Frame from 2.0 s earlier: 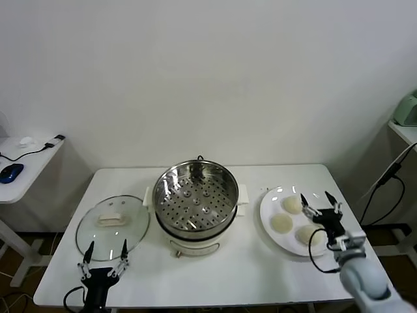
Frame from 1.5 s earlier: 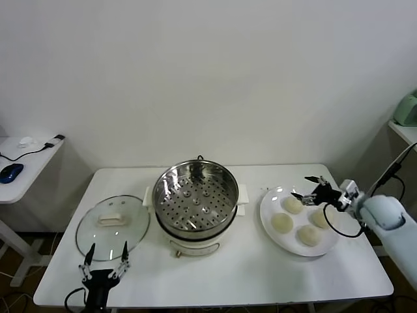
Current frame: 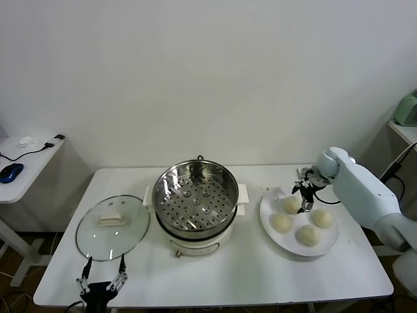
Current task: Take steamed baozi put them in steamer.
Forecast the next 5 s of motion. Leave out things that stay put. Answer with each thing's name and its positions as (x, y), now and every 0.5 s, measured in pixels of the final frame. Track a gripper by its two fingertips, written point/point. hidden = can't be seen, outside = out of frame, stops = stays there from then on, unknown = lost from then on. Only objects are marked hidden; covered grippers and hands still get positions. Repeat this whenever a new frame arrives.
white baozi: (293, 205) (290, 201) (274, 180) (235, 158) (208, 173) (198, 180) (195, 183) stops
robot's left gripper: (90, 259)/(122, 255) (88, 259)/(120, 255) (90, 257)/(122, 253) (92, 258)/(123, 254) (89, 261)/(121, 257) (86, 262)/(117, 257) (84, 260)/(115, 255) (85, 259)/(117, 254) (86, 261)/(118, 256) (81, 261)/(112, 255) (80, 261)/(111, 255)
robot's right gripper: (293, 196)/(297, 215) (292, 198)/(295, 211) (269, 166)/(275, 178) (220, 155)/(233, 164) (197, 175)/(211, 180) (189, 183)/(205, 188) (187, 168)/(208, 178) (249, 146)/(261, 167) (280, 190)/(287, 211) (281, 212)/(287, 234) (279, 217)/(283, 231)

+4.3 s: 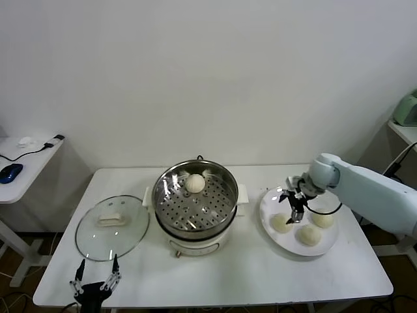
white baozi: (281, 222) (281, 222) (269, 212) (242, 187) (212, 186) (181, 200) (175, 205) stops
robot's left gripper: (83, 261)/(114, 255) (80, 262)/(111, 255) (81, 260)/(113, 254) (86, 256)/(117, 250) (86, 256)/(117, 250) (86, 256)/(117, 250) (85, 256)/(117, 250) (87, 256)/(118, 250) (89, 260)/(120, 254) (91, 265)/(121, 259) (88, 265)/(119, 259)
robot's right gripper: (281, 207)/(287, 228) (280, 215)/(285, 235) (276, 206)/(280, 218) (243, 171)/(249, 183) (198, 186)/(204, 199) (176, 197)/(181, 210) (174, 192)/(181, 215) (222, 172)/(231, 195) (291, 194)/(302, 217) (313, 221)/(327, 244) (307, 224)/(320, 246)

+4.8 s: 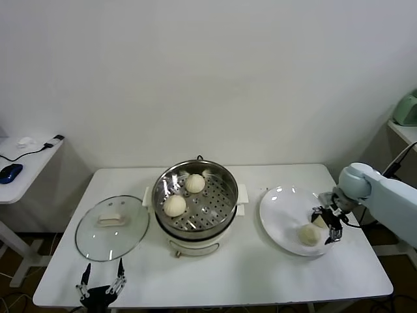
white baozi: (309, 235) (310, 234) (301, 217) (255, 189) (221, 192) (207, 209) (200, 217) stops
robot's right gripper: (312, 223)/(324, 246) (306, 227)/(316, 245) (300, 215)/(307, 227) (244, 170)/(256, 181) (211, 193)/(227, 196) (198, 211)/(214, 211) (190, 218)/(214, 217) (193, 186)/(219, 192) (272, 151)/(283, 172) (315, 188)/(321, 209) (322, 202)/(327, 223)

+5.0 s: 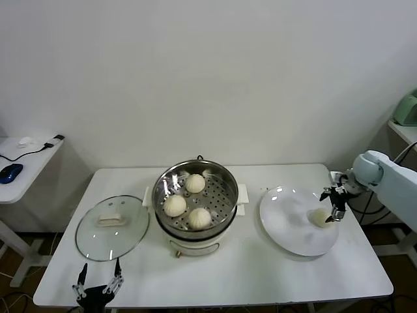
white baozi: (322, 218) (321, 217) (320, 212) (286, 175) (250, 174) (220, 185) (217, 194) stops
robot's left gripper: (85, 264)/(116, 258) (85, 266)/(116, 260) (85, 266)/(116, 260) (87, 263)/(117, 257) (88, 262)/(119, 255) (86, 261)/(117, 254) (85, 263)/(116, 255) (83, 262)/(114, 254) (82, 247)/(114, 242) (74, 228)/(106, 230) (88, 216)/(110, 226)
robot's right gripper: (322, 202)/(327, 223) (321, 207)/(325, 228) (321, 210)/(323, 221) (289, 170)/(292, 180) (236, 167)/(241, 178) (217, 181)/(222, 192) (214, 188)/(221, 204) (214, 184)/(223, 205) (191, 137)/(189, 162) (268, 109)/(244, 118) (320, 178)/(296, 175)

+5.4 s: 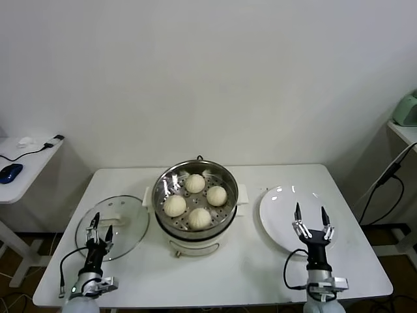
glass lid with white handle: (113, 228) (113, 228) (113, 228) (109, 224) (102, 218) (106, 205) (136, 187) (194, 193) stops
robot's left gripper: (97, 214)/(111, 226) (97, 211)/(108, 223) (101, 206)/(111, 219) (104, 209)/(109, 215) (105, 211)/(106, 212) (80, 191)/(82, 192) (121, 168)/(123, 170) (188, 170)/(189, 172) (199, 172)/(199, 174) (196, 175)/(196, 177) (196, 174)/(196, 176)
robot's right gripper: (325, 209)/(300, 204) (324, 225)/(299, 220) (324, 230)/(299, 226) (326, 230)/(300, 225) (326, 231)/(301, 225) (325, 229)/(299, 224) (333, 233)/(308, 227) (346, 242)/(319, 234) (348, 244)/(321, 236) (347, 245)/(320, 237) (345, 247)/(318, 239)

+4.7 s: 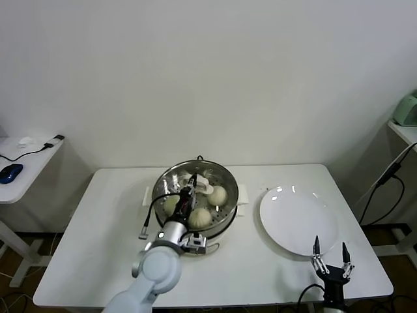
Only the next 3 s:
robot's left gripper: (196, 176)/(196, 177) (196, 174)/(196, 176) (194, 174)/(194, 176) (193, 176)/(193, 178) (188, 172)/(191, 184) (167, 182)/(180, 201) (100, 199)/(131, 205)
robot's right gripper: (346, 245)/(320, 237) (344, 247)/(318, 240) (343, 248)/(316, 240) (343, 247)/(316, 240) (340, 244)/(313, 238) (340, 235)/(314, 229) (334, 229)/(308, 223)

